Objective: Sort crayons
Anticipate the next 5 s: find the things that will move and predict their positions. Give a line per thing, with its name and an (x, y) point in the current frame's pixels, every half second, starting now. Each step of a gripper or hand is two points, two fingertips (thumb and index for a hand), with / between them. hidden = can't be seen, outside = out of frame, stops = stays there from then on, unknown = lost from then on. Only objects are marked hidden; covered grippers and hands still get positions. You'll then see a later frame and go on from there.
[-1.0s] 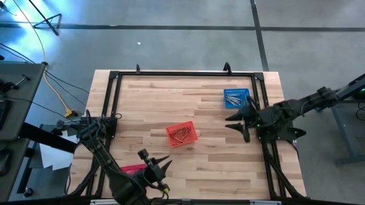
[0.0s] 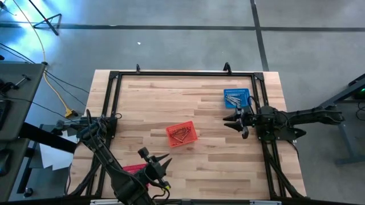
robot's left gripper: (170, 154)/(172, 157) (170, 157)/(172, 160) (184, 171)/(186, 175) (196, 180)/(195, 184) (170, 147)/(170, 150) (157, 133)/(156, 137) (153, 126)/(153, 129) (146, 131)/(145, 134) (141, 131)/(139, 134) stops

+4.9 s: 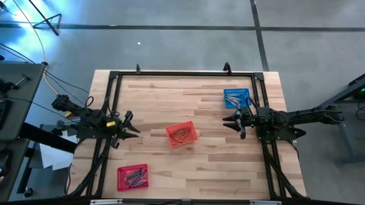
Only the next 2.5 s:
human hand: outside (0, 170)/(2, 168) (0, 163)/(2, 159) (0, 160)/(3, 156) (0, 157)/(3, 153) (0, 155)/(3, 151)

